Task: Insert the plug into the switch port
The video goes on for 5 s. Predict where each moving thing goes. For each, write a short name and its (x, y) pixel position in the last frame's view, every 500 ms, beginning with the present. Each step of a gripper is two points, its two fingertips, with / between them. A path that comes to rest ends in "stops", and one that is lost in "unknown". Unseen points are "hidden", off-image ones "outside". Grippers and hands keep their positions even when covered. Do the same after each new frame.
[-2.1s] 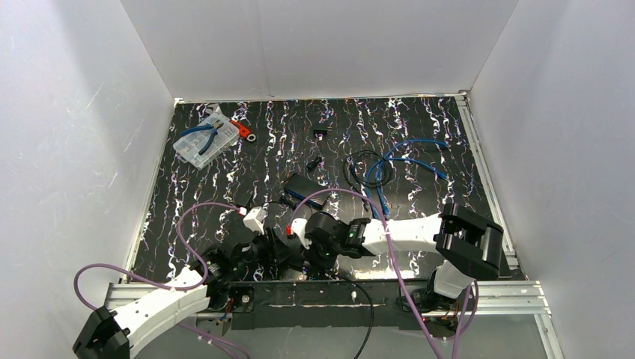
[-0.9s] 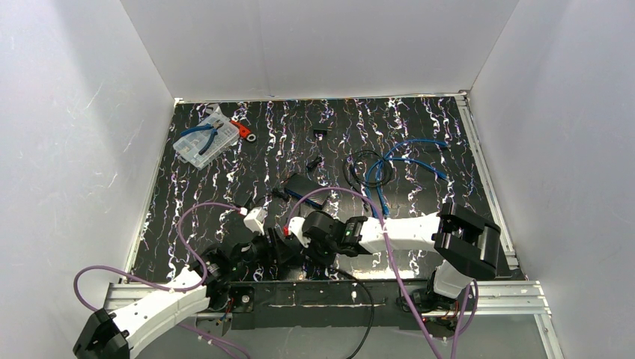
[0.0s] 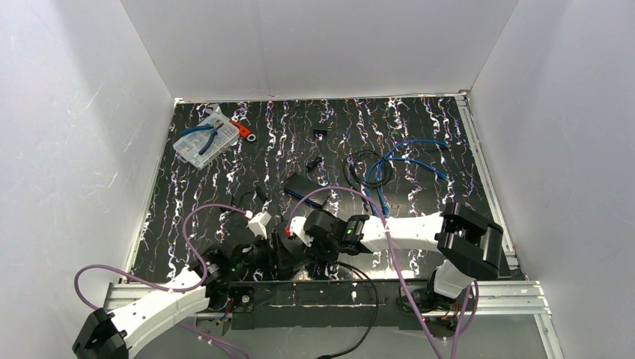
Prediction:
black power adapter with cord: (248, 198) (255, 203) (258, 203) (258, 203) (258, 203) (258, 203) (258, 203) (259, 203) (261, 203) (263, 202) (266, 202)
robot's right gripper: (319, 258)/(320, 255) (316, 272)/(317, 269) (313, 272)/(313, 269) (313, 271)/(313, 268) (312, 271)/(313, 268) (313, 270)/(313, 267) (313, 270)/(313, 267) (314, 267)/(315, 264) stops

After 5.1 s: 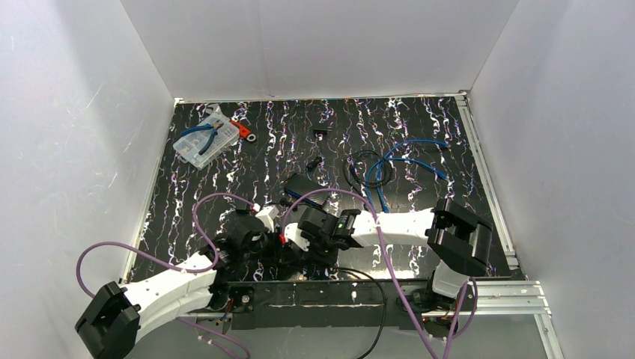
robot's left gripper: (294, 258)/(299, 259) (297, 257)/(301, 257) (298, 255)/(303, 255) (294, 255)/(300, 255) (272, 250)/(290, 250) (263, 250)/(288, 250) (262, 245)/(287, 245) (265, 243)/(289, 245) (268, 246)/(291, 248) stops
robot's right gripper: (318, 267)/(319, 265) (320, 266)/(321, 264) (320, 262)/(321, 260) (316, 262)/(317, 259) (311, 265)/(312, 262) (314, 264)/(318, 246) (335, 205)/(355, 190) (362, 184)/(385, 179) (372, 188)/(388, 186) (375, 200)/(389, 200) (380, 202)/(385, 202)

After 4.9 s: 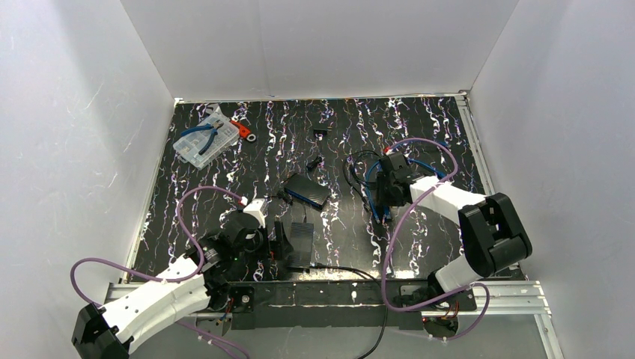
blue ethernet cable with plug: (399, 165) (401, 165) (397, 167) (393, 169) (384, 167) (375, 166) (368, 165) (367, 165) (368, 164) (373, 178) (375, 197)
robot's left gripper: (270, 247)/(293, 249) (271, 247)/(294, 249) (274, 248)/(296, 251) (287, 238)/(307, 243) (307, 221)/(324, 227) (323, 214)/(335, 221) (332, 208)/(341, 216) (336, 206)/(343, 213) (340, 205)/(344, 209) (341, 206)/(341, 206) (337, 218)/(337, 219)
robot's right gripper: (378, 202)/(389, 203) (383, 202)/(383, 202) (403, 191)/(403, 191) (399, 184)/(399, 184) (362, 192)/(362, 192) (345, 187)/(345, 187) (340, 184)/(340, 184) (337, 186)/(337, 186) (335, 187)/(335, 187) (338, 184)/(339, 184) (344, 193)/(357, 190)

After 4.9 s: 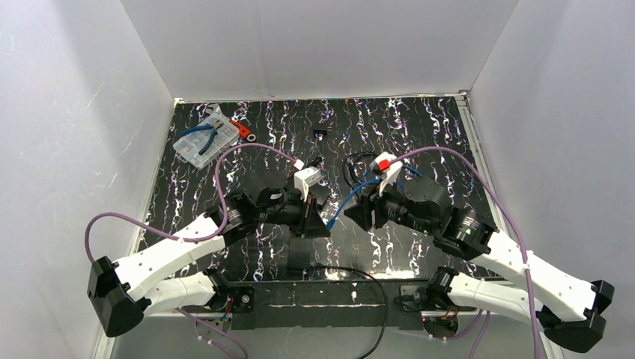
blue ethernet cable with plug: (376, 189) (371, 219) (368, 233) (366, 243) (364, 254) (364, 254) (364, 254) (368, 254) (375, 253) (382, 258) (387, 270)
robot's left gripper: (330, 233)/(330, 233) (317, 261)/(317, 261) (312, 276)/(312, 277) (308, 284)/(308, 284) (308, 285)/(308, 285) (308, 285)/(308, 285) (308, 280)/(310, 284) (294, 244)/(308, 257) (274, 232)/(299, 238) (273, 233)/(297, 236) (282, 236)/(302, 240)
robot's right gripper: (344, 211)/(356, 200) (341, 270)/(340, 247) (330, 281)/(322, 257) (321, 280)/(314, 264) (316, 277)/(311, 268) (314, 277)/(312, 272) (314, 272)/(313, 272) (335, 255)/(335, 255) (339, 241)/(339, 241) (331, 244)/(331, 244) (324, 250)/(324, 250)

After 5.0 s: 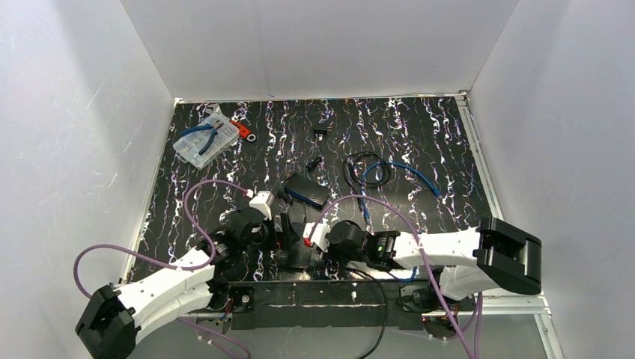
robot's left gripper: (277, 235)/(300, 238) (285, 240)/(304, 243) (288, 242)/(305, 245) (292, 243)/(307, 246) stops

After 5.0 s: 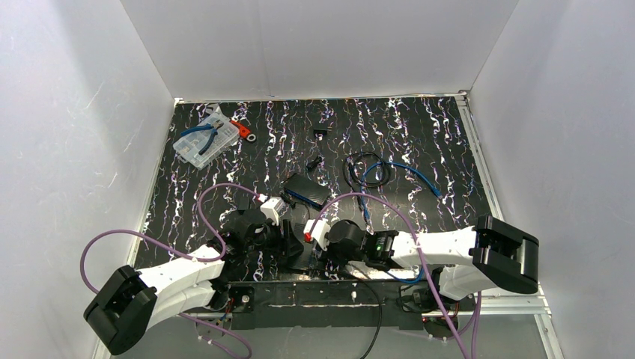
black cable with plug: (364, 301) (364, 301) (364, 301) (363, 302) (359, 303) (357, 304) (355, 305) (357, 304) (357, 305) (345, 310) (344, 310)
robot's right gripper: (324, 253)/(324, 252) (324, 254)/(324, 254) (323, 255)/(323, 255) (323, 257)/(323, 256) (322, 257)/(322, 257) (322, 257)/(322, 256) (320, 254)/(321, 253) (318, 257)/(318, 257) (318, 260)/(318, 260) stops

